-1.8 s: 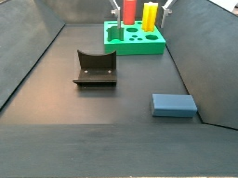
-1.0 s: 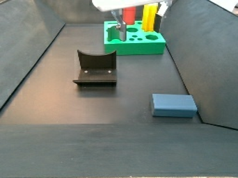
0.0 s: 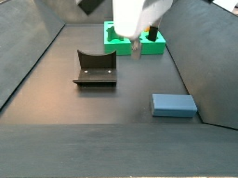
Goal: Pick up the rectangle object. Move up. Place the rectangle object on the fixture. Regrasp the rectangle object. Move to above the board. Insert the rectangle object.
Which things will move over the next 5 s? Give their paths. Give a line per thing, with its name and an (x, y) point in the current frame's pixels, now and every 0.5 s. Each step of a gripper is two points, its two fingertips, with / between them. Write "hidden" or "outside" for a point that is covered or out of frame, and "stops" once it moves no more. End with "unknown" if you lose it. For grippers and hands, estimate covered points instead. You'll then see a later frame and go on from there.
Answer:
blue rectangular block: (174, 106) (174, 106) (174, 106) (174, 106) (174, 106) (174, 106) (174, 106) (172, 107) (171, 106) (171, 105) (175, 97)
gripper: (137, 57)/(150, 42) (141, 73)/(153, 56) (143, 88)/(154, 70) (152, 103)/(163, 82) (158, 114)/(169, 91) (159, 113)/(169, 90) (160, 116)/(170, 94) (169, 115)/(174, 102) (169, 112)/(173, 102) (170, 111)/(174, 101) (172, 103)/(176, 93)

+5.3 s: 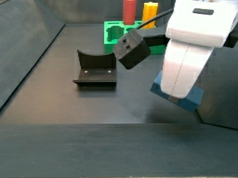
blue rectangular block: (177, 91) (179, 82) (185, 68) (192, 52) (160, 35) (143, 26) (128, 23) (116, 18) (105, 16) (99, 19) (97, 34)
gripper: (175, 97)/(179, 88) (177, 88)/(181, 78) (182, 76)/(186, 66) (188, 57)/(192, 48) (154, 37)/(164, 33) (133, 28)/(146, 27) (119, 25)/(132, 25) (108, 19)/(122, 19) (98, 16)/(112, 17) (89, 16)/(103, 17) (90, 36)/(103, 36)

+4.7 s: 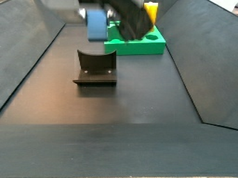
blue rectangular block: (97, 22) (98, 43) (97, 51) (97, 58) stops
gripper: (90, 24)/(103, 24) (90, 47)/(103, 46) (90, 60)/(102, 60) (83, 59)/(109, 59) (79, 43)/(108, 42) (77, 24)/(107, 23) (79, 5)/(109, 3) (78, 7)/(109, 3) (78, 8)/(109, 4) (77, 8)/(110, 4) (77, 6)/(111, 4)

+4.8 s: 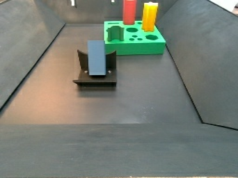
blue rectangular block: (97, 58) (97, 58) (97, 58) (97, 58) (97, 58) (97, 58) (95, 51) (90, 38) (82, 13) (75, 1) hidden
gripper: (77, 7)/(110, 4) (77, 4)/(111, 3) (79, 14)/(112, 12) (83, 38)/(113, 36) (85, 55)/(112, 53) (84, 60)/(111, 58) (91, 58)/(103, 57) (84, 40)/(98, 39) (75, 15)/(91, 15) outside outside

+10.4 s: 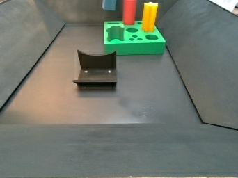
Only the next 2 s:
blue rectangular block: (110, 0) (110, 4) (110, 8) (112, 10) (114, 11)
gripper: outside (106, 4)/(114, 5) (106, 9)/(114, 9) (107, 13)/(115, 14) (109, 14)/(117, 14)

